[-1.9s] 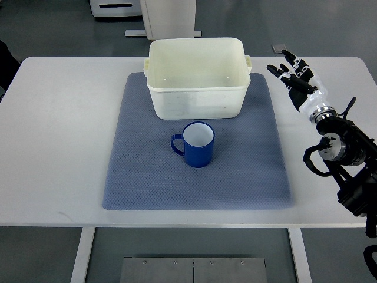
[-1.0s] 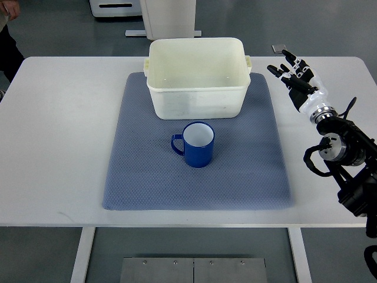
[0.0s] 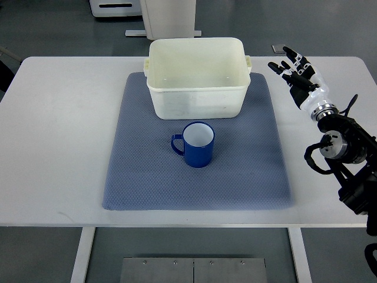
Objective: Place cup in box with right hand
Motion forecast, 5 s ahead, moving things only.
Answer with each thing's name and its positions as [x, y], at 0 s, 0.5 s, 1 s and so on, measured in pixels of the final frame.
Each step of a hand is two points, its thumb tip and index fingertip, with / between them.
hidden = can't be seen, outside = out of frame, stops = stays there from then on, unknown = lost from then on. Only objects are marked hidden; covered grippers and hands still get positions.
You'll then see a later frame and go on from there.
right robot hand: [269, 64]/[283, 48] [256, 62]/[268, 39] [243, 59]/[252, 30] [229, 64]/[233, 28] [211, 104]/[204, 56] [205, 126]/[194, 77] [207, 138]/[198, 92] [207, 144]/[200, 101] [202, 150]/[198, 108] [198, 154]/[195, 113] [194, 157]/[194, 118]

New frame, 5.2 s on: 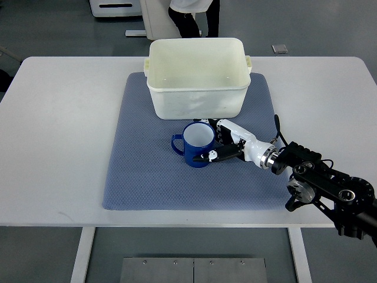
blue mug: [197, 144] [192, 138] [203, 102] [206, 72] [210, 42] [207, 52] [209, 57] [199, 90] [184, 94] [175, 96] [175, 96]
right robot hand: [193, 159]/[194, 120] [186, 146]/[202, 115] [196, 111]/[214, 77] [197, 77]/[220, 48] [198, 43]/[226, 19] [194, 53]/[223, 31] [196, 58]/[224, 37] [193, 69]/[203, 41] [215, 49]/[227, 23] [242, 40]/[257, 18] [273, 44]/[288, 31]

